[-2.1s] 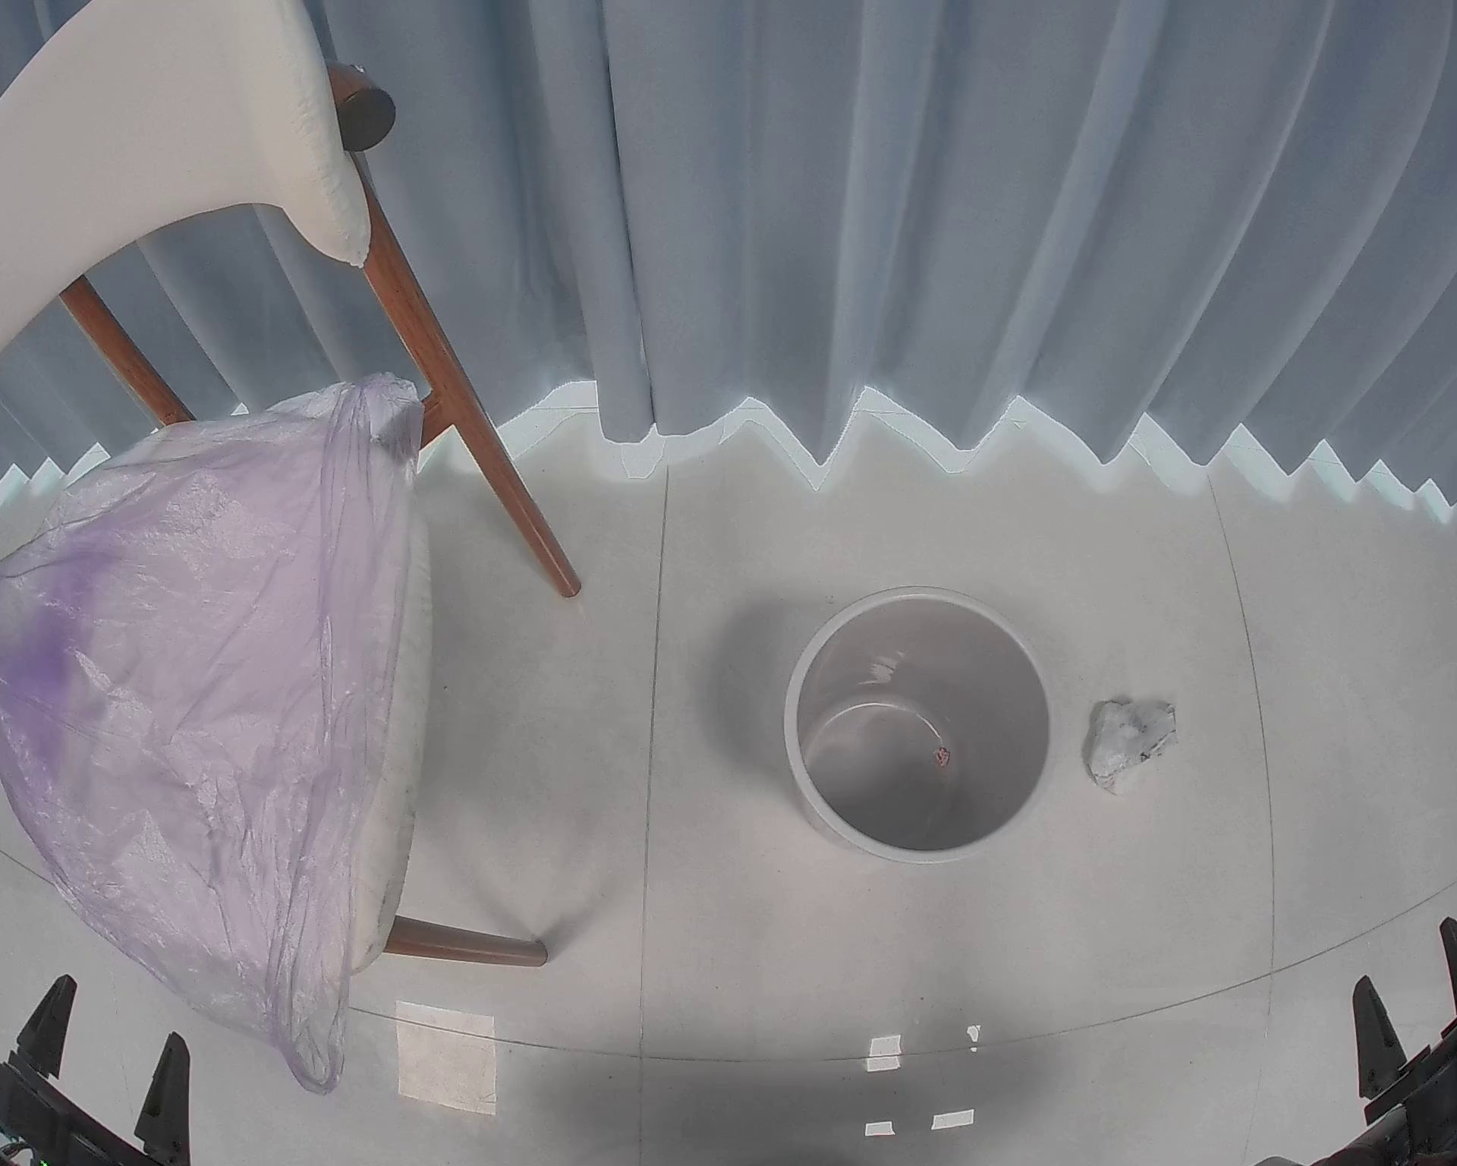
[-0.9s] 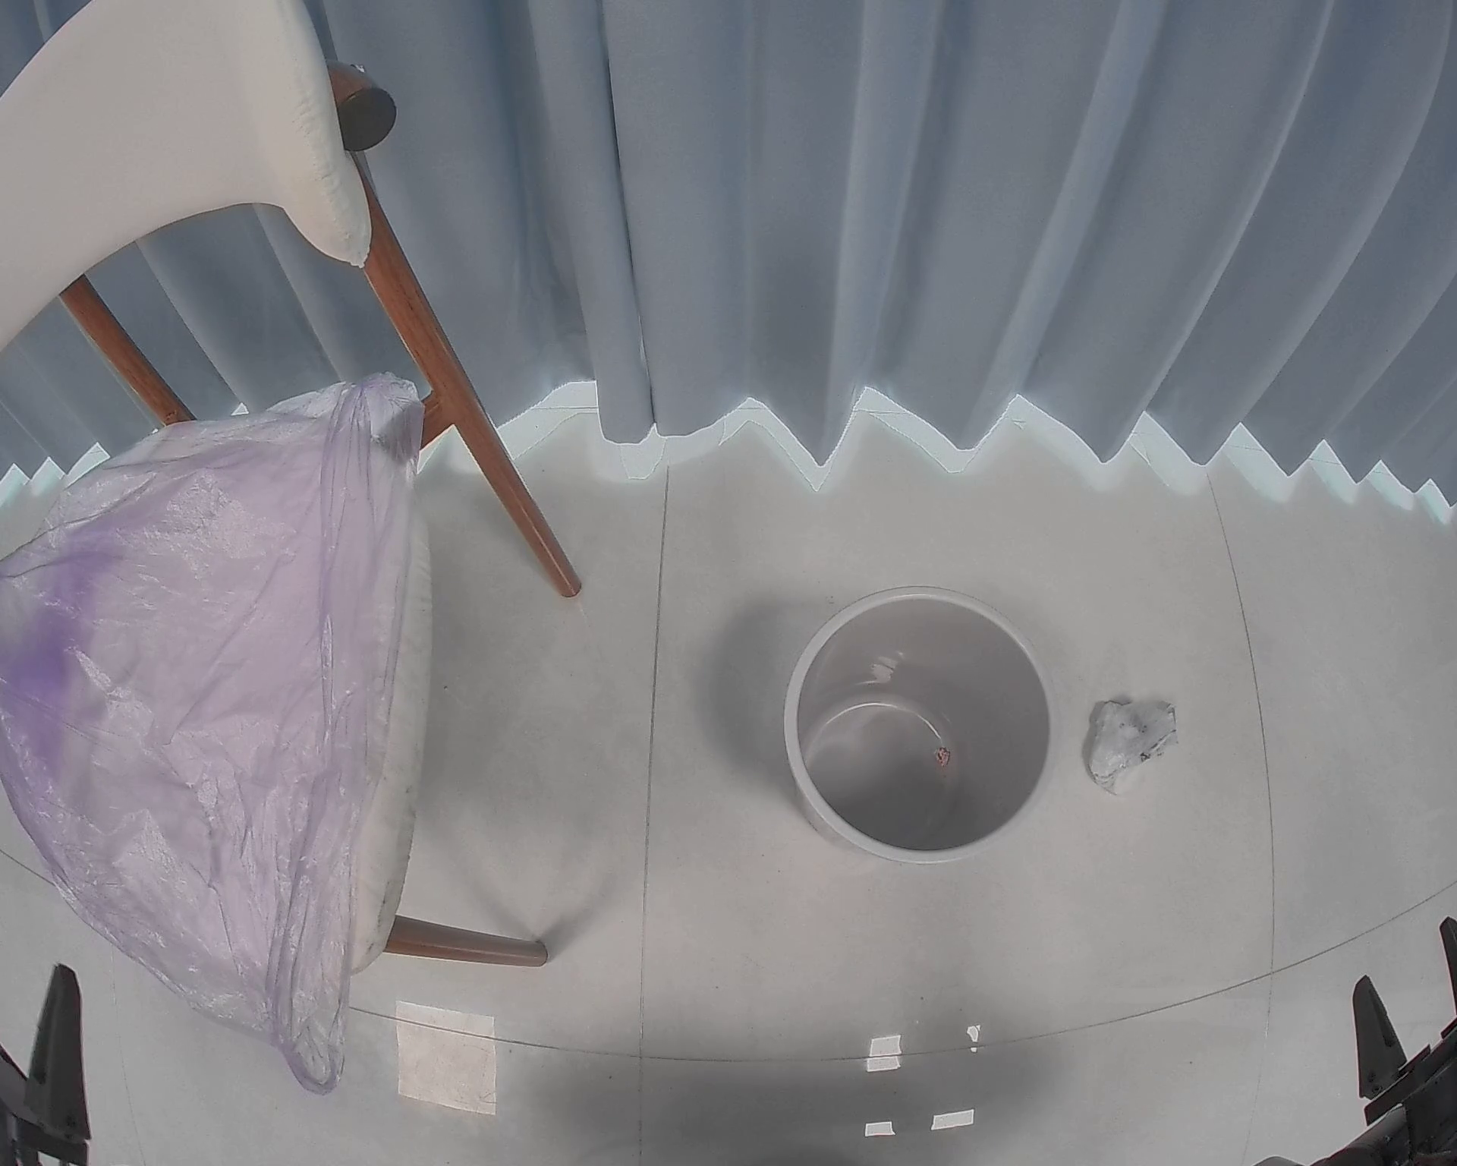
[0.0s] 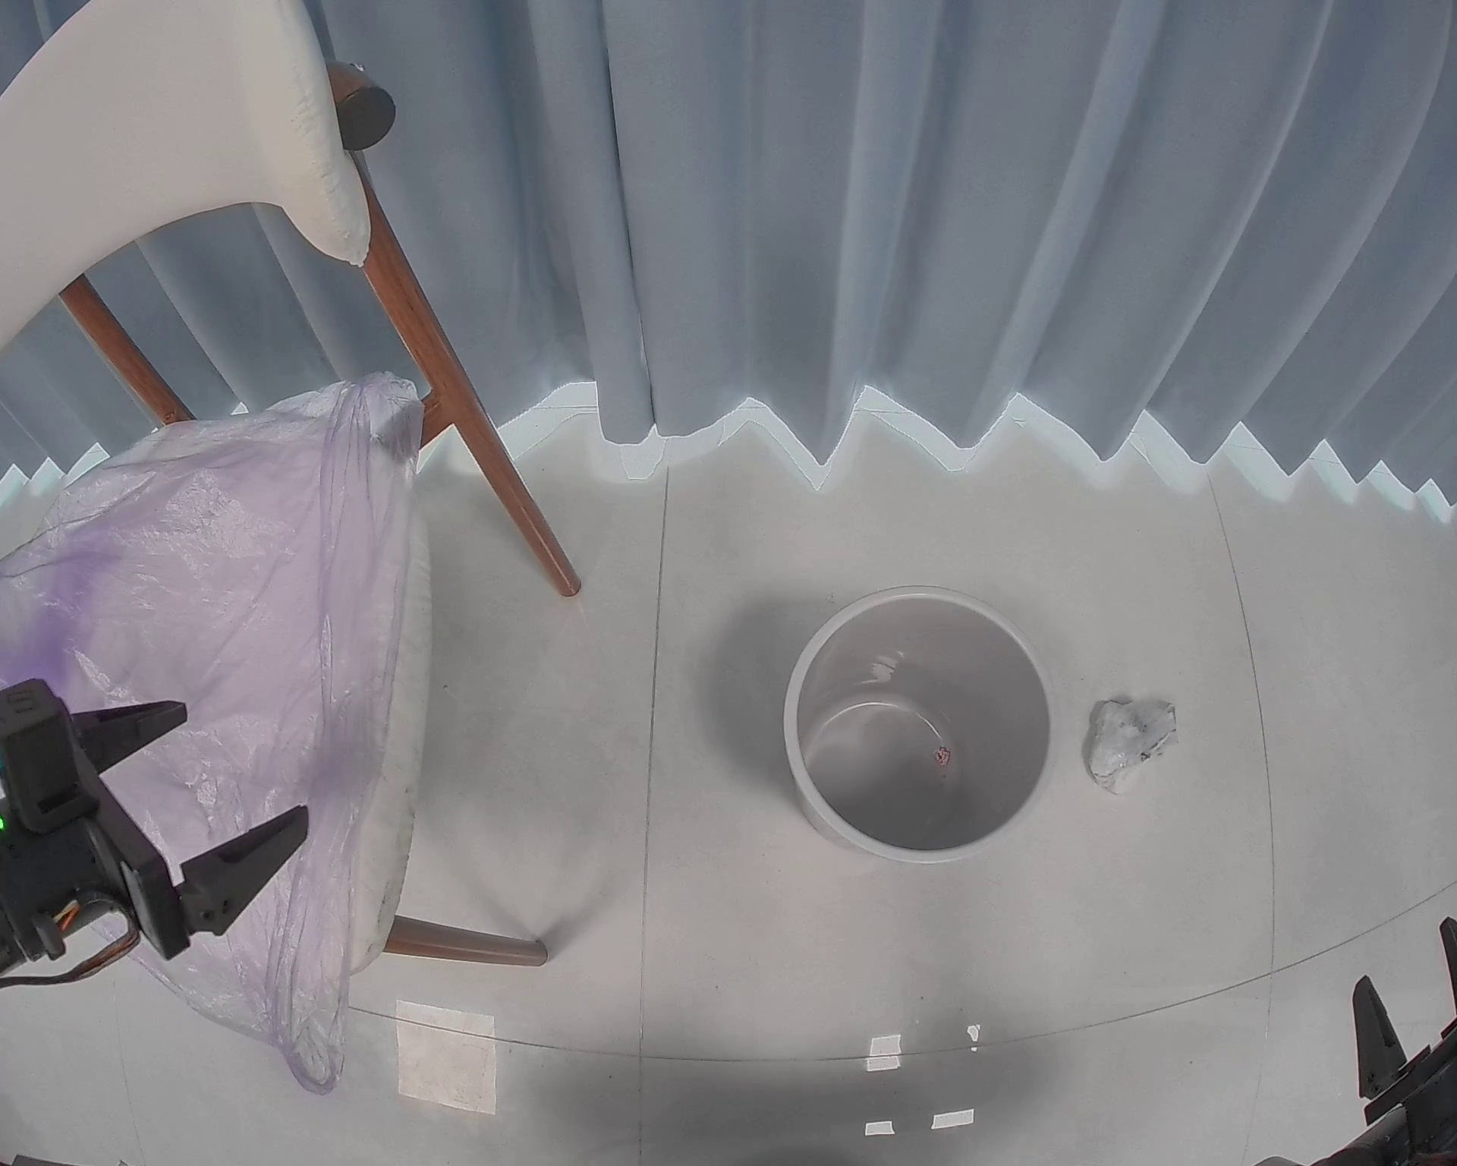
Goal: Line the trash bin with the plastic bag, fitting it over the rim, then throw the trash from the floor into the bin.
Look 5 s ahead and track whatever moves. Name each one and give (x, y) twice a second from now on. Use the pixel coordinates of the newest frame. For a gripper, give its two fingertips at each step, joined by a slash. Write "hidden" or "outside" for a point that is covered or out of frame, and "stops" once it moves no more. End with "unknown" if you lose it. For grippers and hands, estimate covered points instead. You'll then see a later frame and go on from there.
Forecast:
purple plastic bag: (209, 701) (209, 701) (209, 701) (209, 701) (213, 706) (224, 706) (351, 692) (521, 635) (576, 602) (608, 587) (663, 617)
robot's left gripper: (184, 711)/(298, 815) (248, 655)/(370, 759) (288, 610)/(408, 707) (300, 602)/(420, 691) (348, 650)/(358, 658) (339, 616)/(347, 621) (489, 546)/(498, 551) (657, 329)/(667, 330) (699, 267)/(709, 267) (754, 302)/(764, 303) (847, 359)/(858, 361)

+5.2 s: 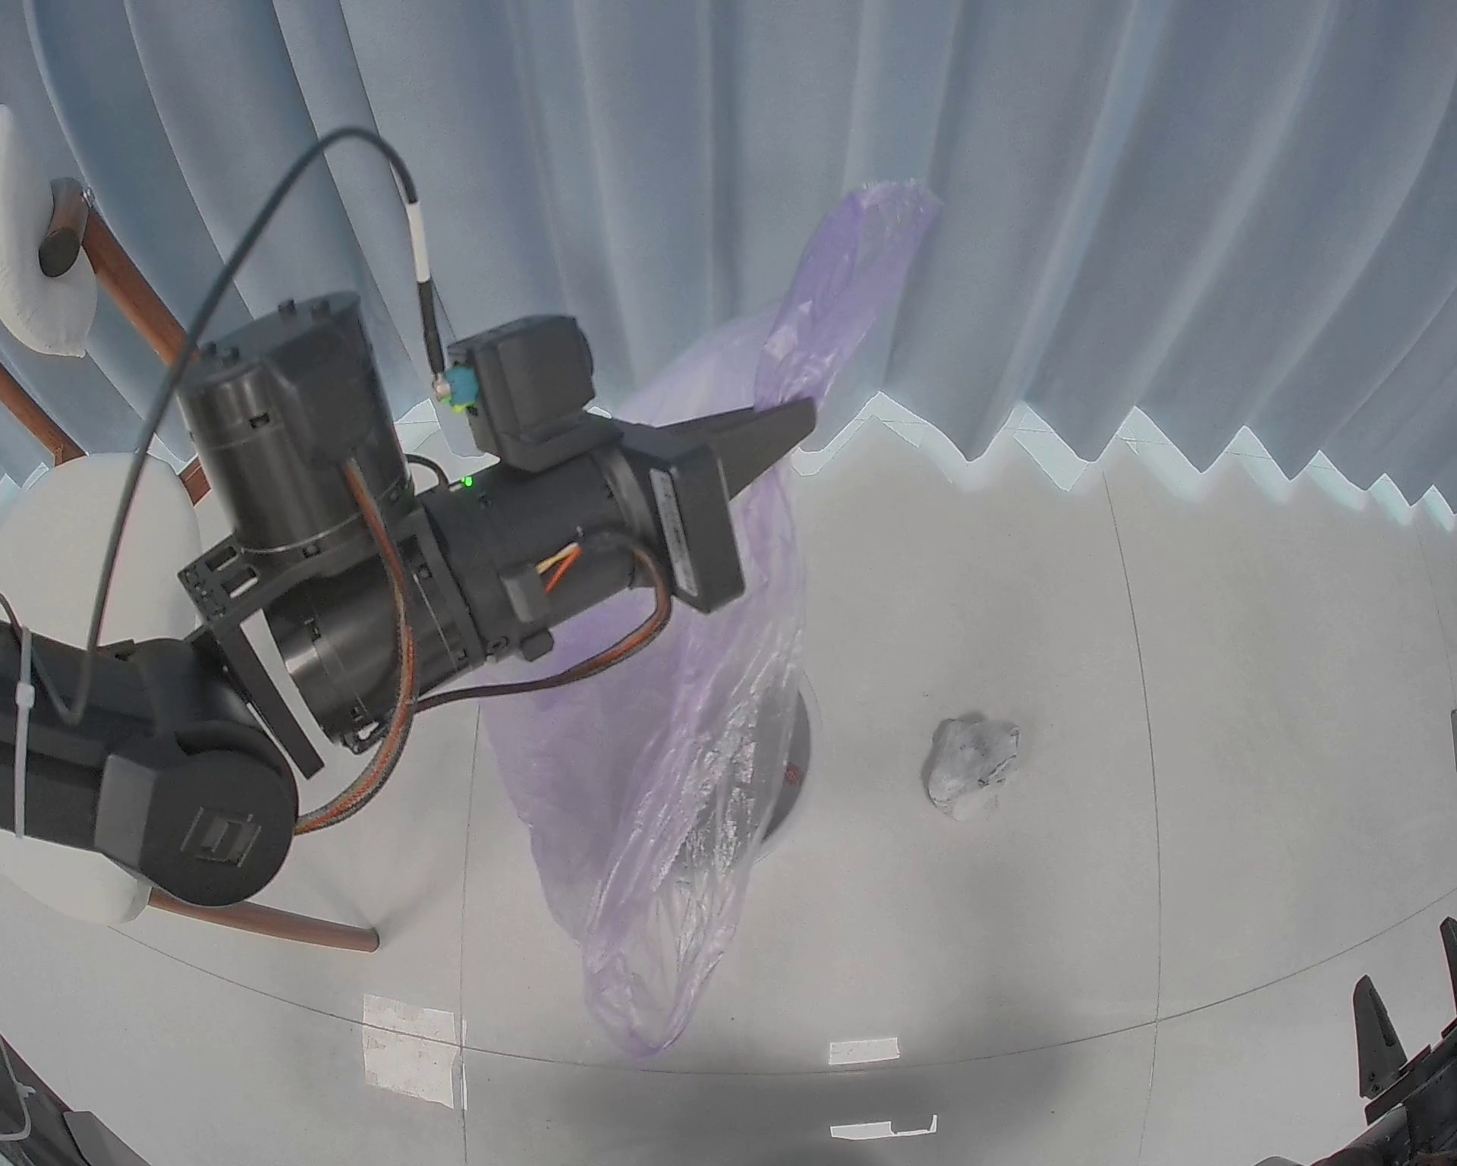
purple plastic bag: (685, 629) (760, 658) (787, 662) (772, 697) (729, 704) (701, 731) (684, 747) (671, 742) (659, 733) stops
robot's left gripper: (794, 412)/(804, 414) (767, 501)/(776, 503) (845, 705)/(855, 711) (726, 711)/(735, 715) (634, 585)/(642, 586) (570, 601)/(577, 602) (554, 668)/(561, 670) (540, 606)/(547, 608) (541, 606)/(549, 608) (547, 587)/(555, 589) (556, 593)/(563, 595)
robot's right gripper: (1365, 983)/(1443, 930) (1365, 983)/(1443, 930) (1365, 983)/(1443, 930) (1365, 983)/(1443, 930) (1365, 982)/(1443, 930) (1365, 982)/(1443, 930) (1365, 982)/(1444, 929) (1364, 984)/(1446, 923) outside (1278, 649)/(1315, 673) (1071, 595)/(1125, 617)

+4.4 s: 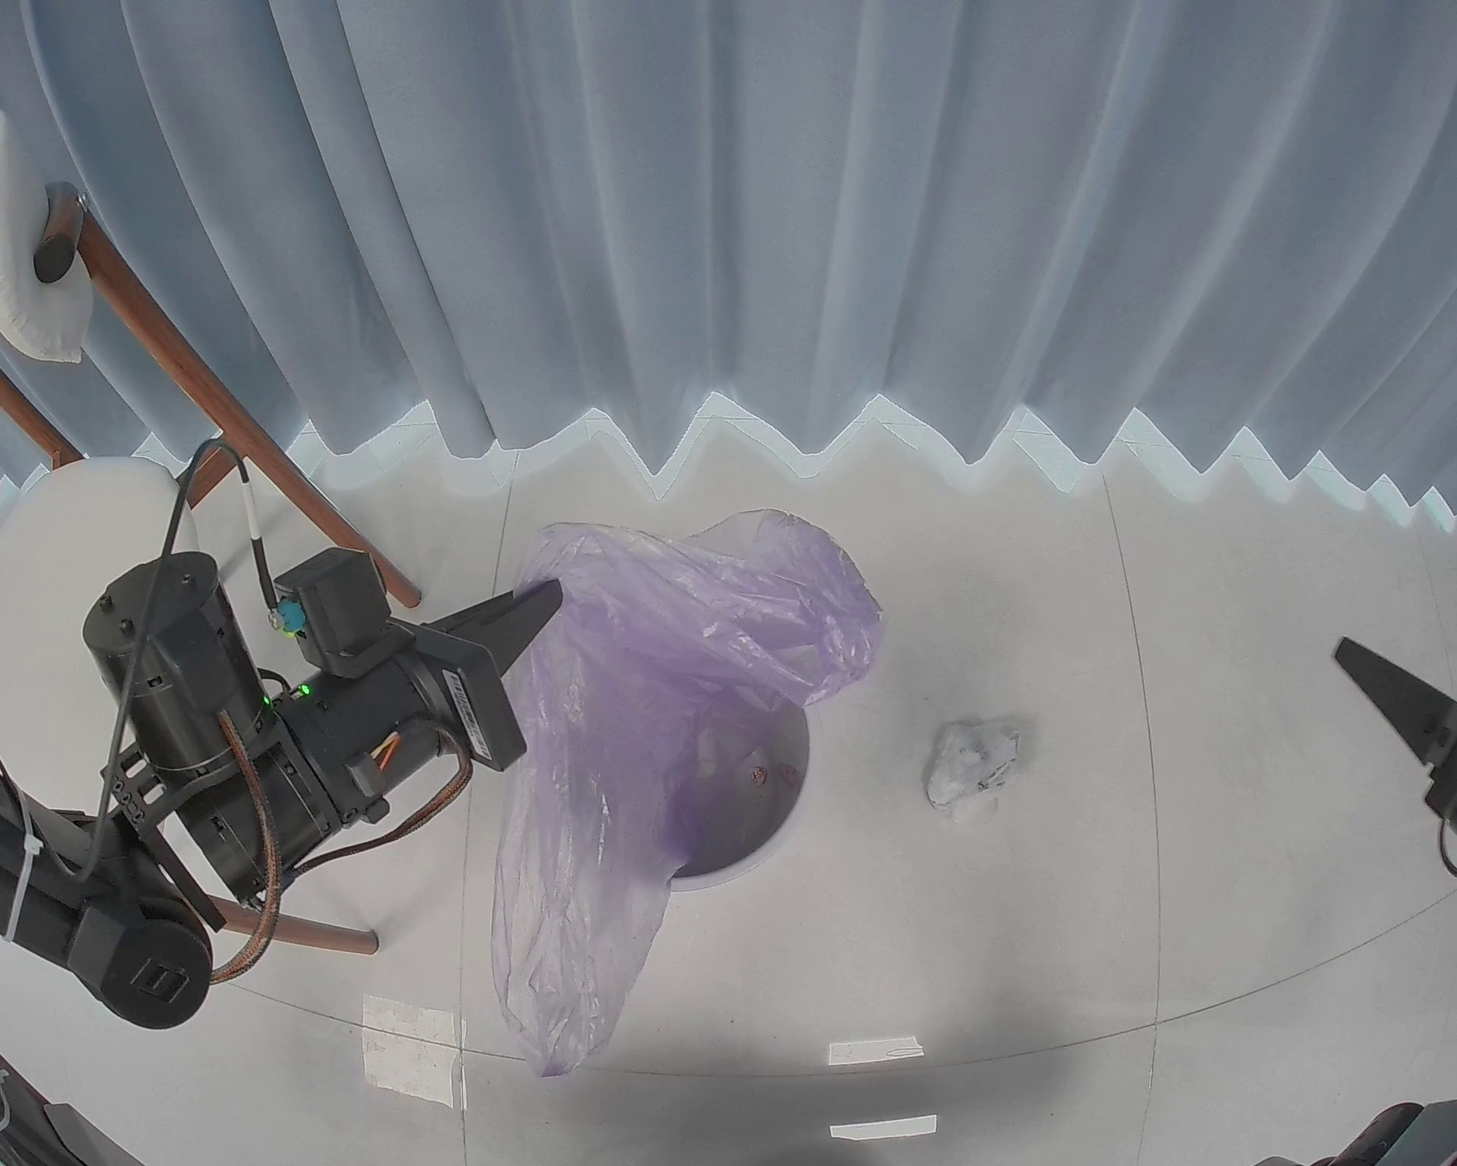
purple plastic bag: (649, 726) (659, 725) (672, 725) (699, 731) (670, 760) (670, 767) (675, 773) (675, 783) (674, 795) (661, 799) (649, 799)
robot's left gripper: (546, 590)/(553, 591) (554, 591)/(561, 593) (569, 602)/(577, 604) (595, 616)/(603, 618) (601, 613)/(608, 614) (604, 623)/(612, 624) (599, 659)/(607, 660) (604, 684)/(612, 685) (613, 691)/(620, 693) (594, 670)/(601, 671) (592, 641)/(599, 641)
robot's right gripper: (1339, 656)/(1370, 676) (1104, 596)/(1155, 619) (984, 530)/(1043, 558) (895, 550)/(903, 554) (754, 711)/(758, 711) (722, 866)/(726, 865) (861, 769)/(865, 768) (795, 639)/(799, 638) (689, 680)/(693, 678) (700, 836)/(704, 834) (804, 694)/(808, 693)

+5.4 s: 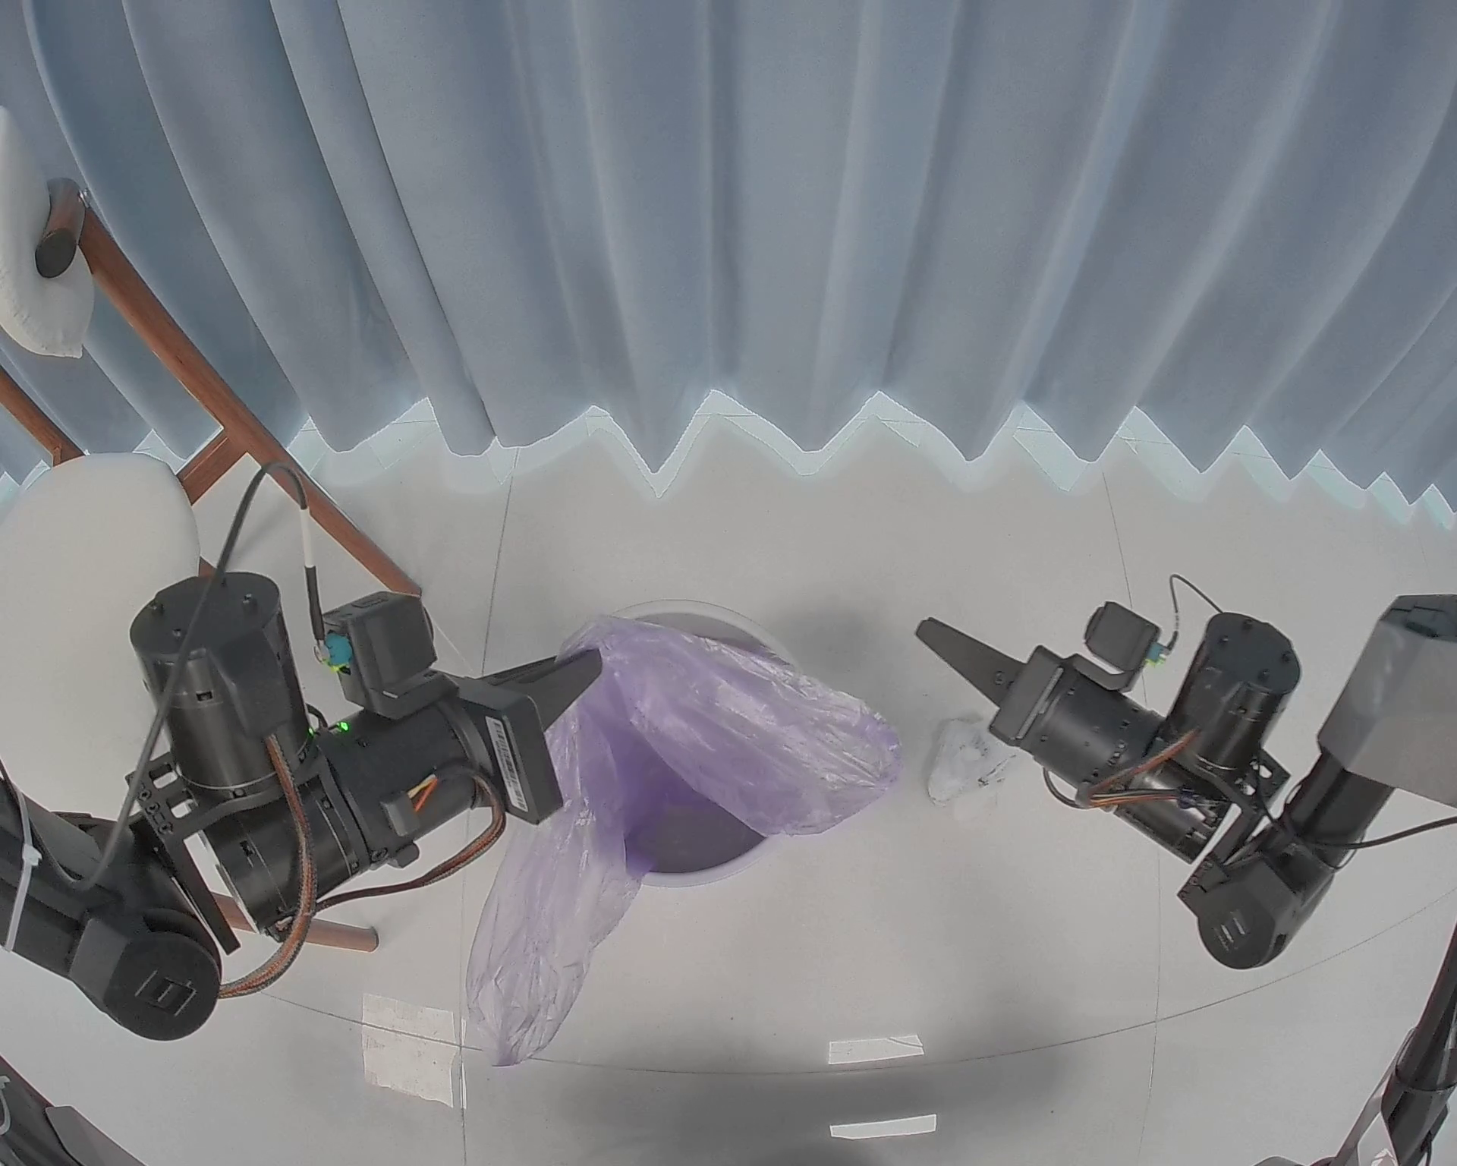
purple plastic bag: (651, 788) (646, 783) (669, 813) (669, 813) (662, 809) (661, 810) (668, 805) (684, 785) (699, 768) (712, 760) (715, 758)
robot's left gripper: (586, 660)/(594, 661) (579, 640)/(587, 642) (629, 748)/(635, 755) (627, 760)/(633, 766) (615, 729)/(622, 736) (627, 721)/(634, 728) (630, 716)/(637, 722) (634, 666)/(652, 677) (540, 657)/(661, 725) (472, 713)/(587, 783) (466, 808)/(576, 899)
robot's right gripper: (928, 637)/(931, 638) (996, 626)/(999, 629) (926, 676)/(962, 691) (841, 775)/(935, 795) (830, 836)/(926, 849) (801, 848)/(898, 859) (854, 821)/(860, 822) (889, 737)/(895, 737) (939, 692)/(945, 693) (954, 679)/(960, 680) (948, 694)/(953, 694)

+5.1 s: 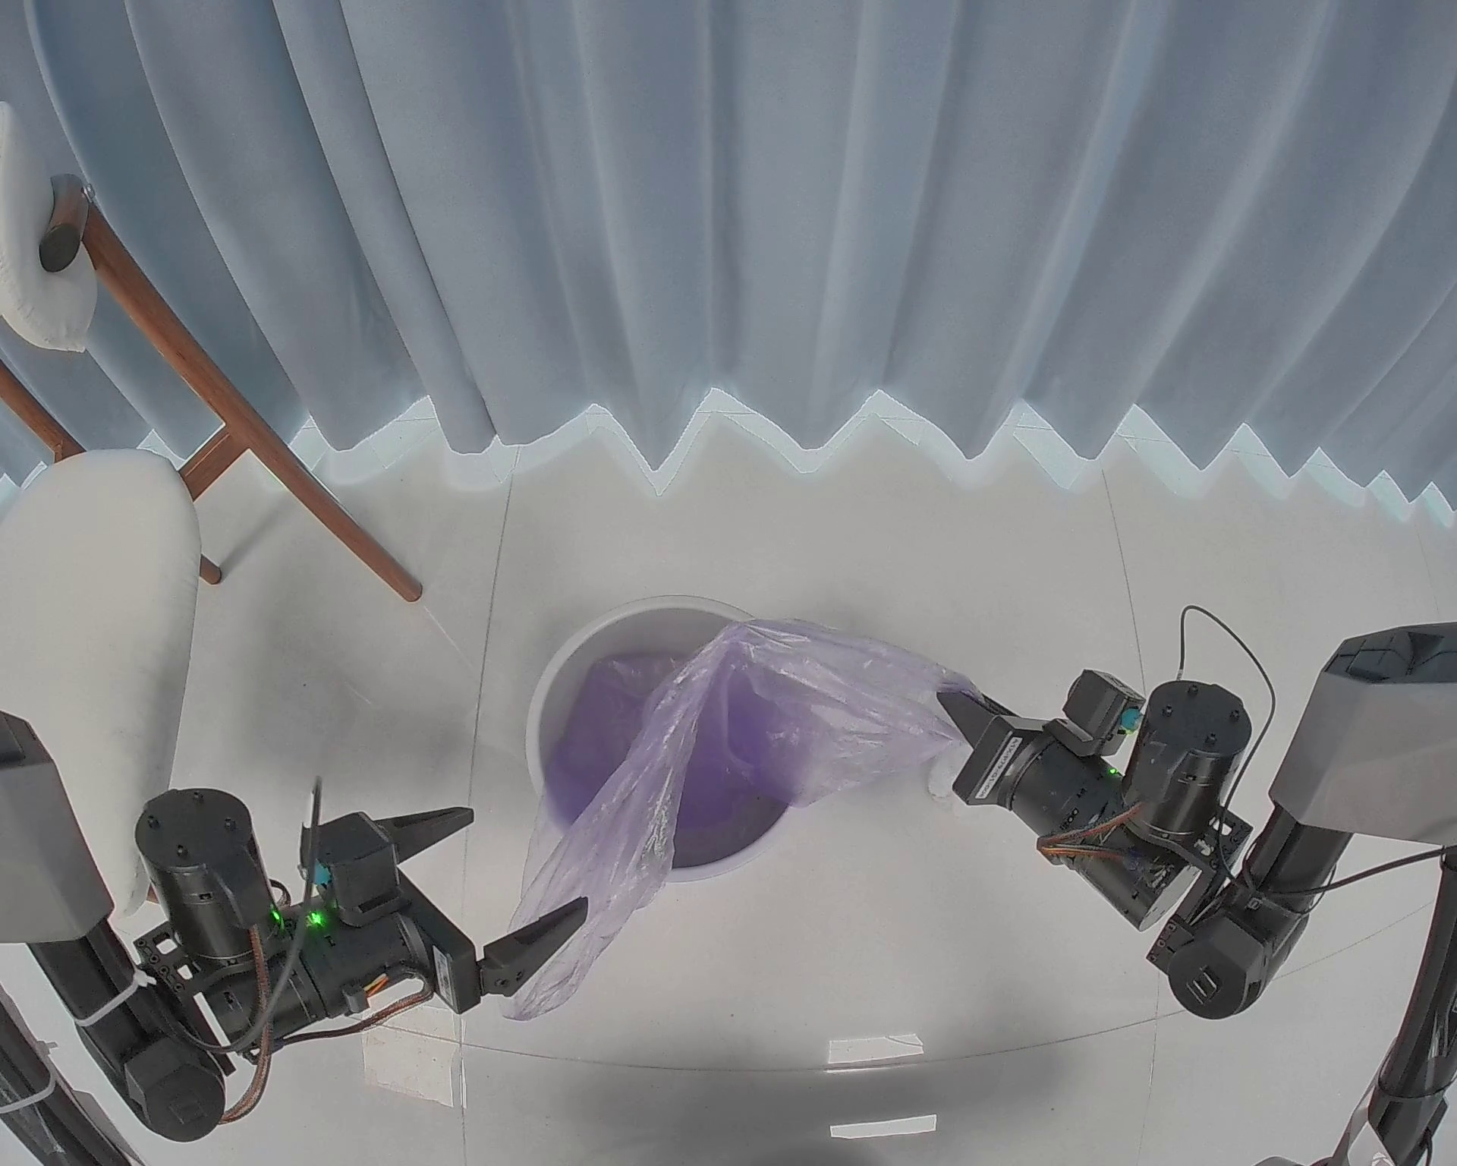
purple plastic bag: (715, 758) (707, 765) (703, 762) (713, 723) (718, 697) (712, 707) (717, 700) (707, 679) (681, 663) stops
robot's left gripper: (470, 816)/(578, 904) (471, 826)/(576, 903) (532, 854)/(537, 858) (530, 669)/(536, 671) (551, 660)/(557, 661) (485, 633)/(491, 633) (502, 641)/(508, 642) (517, 610)/(523, 611) (501, 598)/(505, 598) (512, 594)/(517, 594) (501, 572)/(505, 570)
robot's right gripper: (947, 695)/(952, 695) (943, 701)/(949, 702) (935, 710)/(940, 711) (933, 687)/(938, 687) (911, 705)/(917, 705) (975, 654)/(980, 654) (955, 675)/(960, 675) (914, 641)/(919, 640) (880, 580)/(885, 580) (908, 565)/(912, 566) (891, 578)/(895, 578)

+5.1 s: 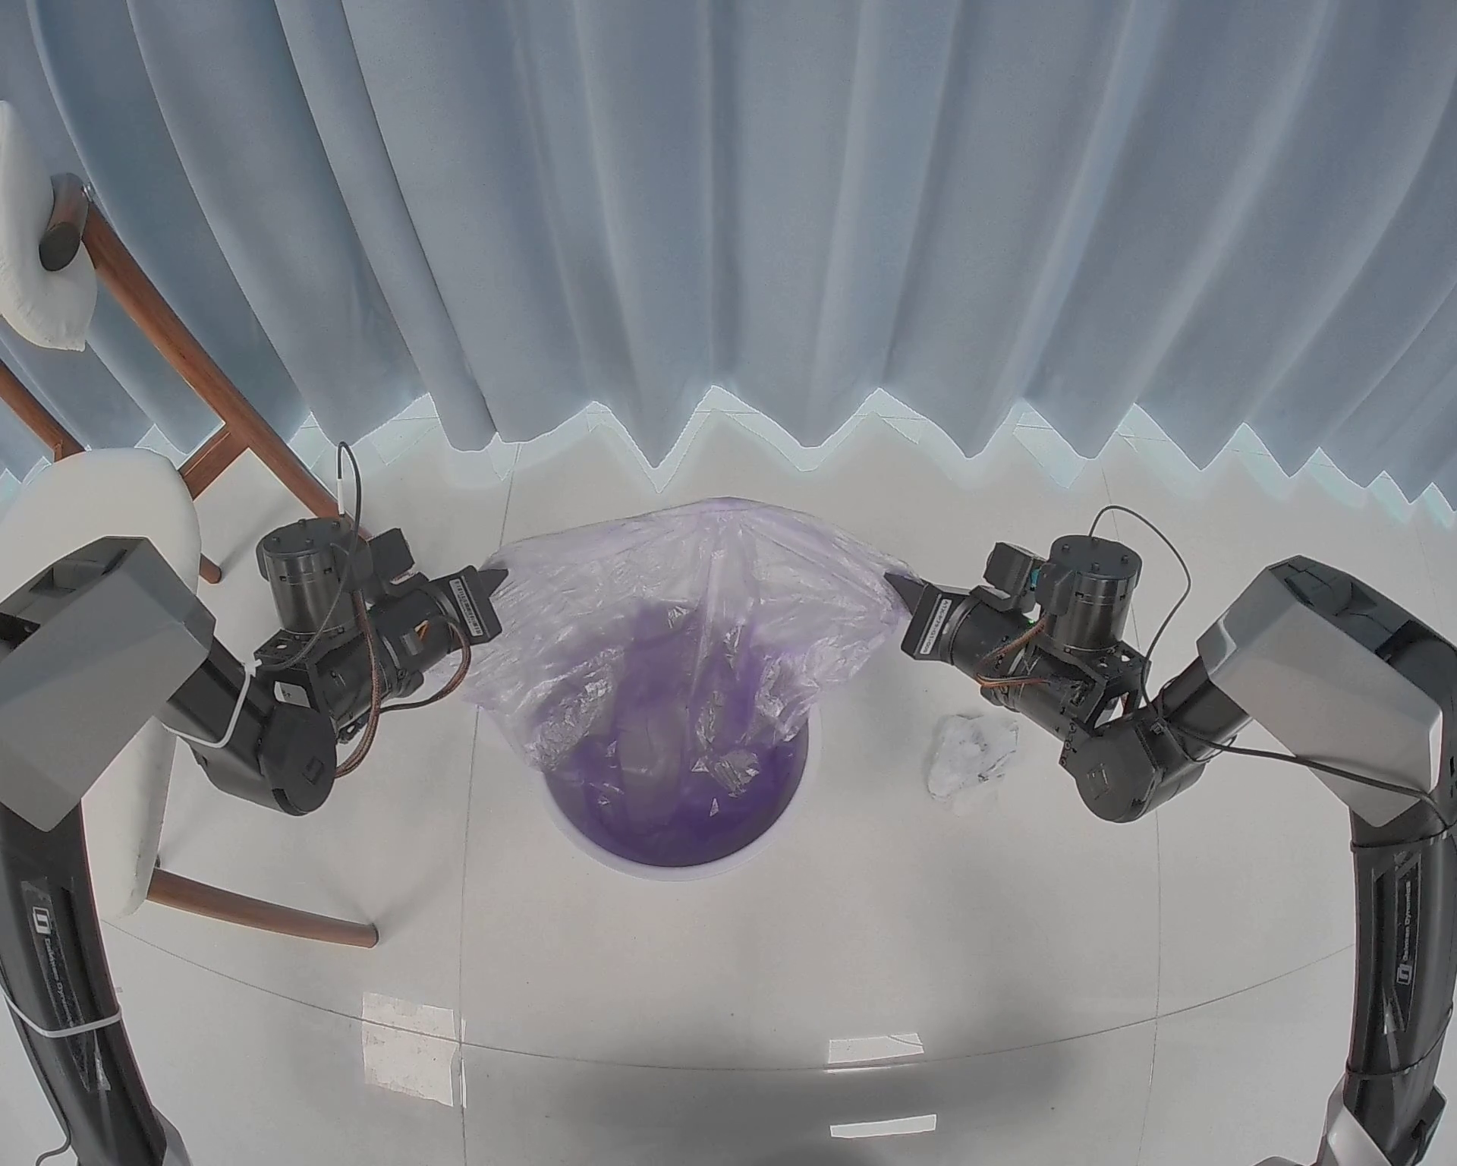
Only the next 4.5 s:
robot's left gripper: (498, 571)/(502, 570) (496, 585)/(500, 583) (500, 588)/(505, 586) (510, 555)/(514, 553) (515, 573)/(519, 570) (510, 602)/(514, 600) (507, 608)/(511, 606) (506, 631)/(509, 629) stops
robot's right gripper: (891, 585)/(895, 585) (888, 605)/(892, 606) (882, 605)/(886, 607) (884, 560)/(888, 564) (878, 581)/(882, 584) (883, 612)/(887, 615) (889, 607)/(894, 610) (873, 610)/(934, 640) (877, 553)/(958, 551) (835, 630)/(908, 585)

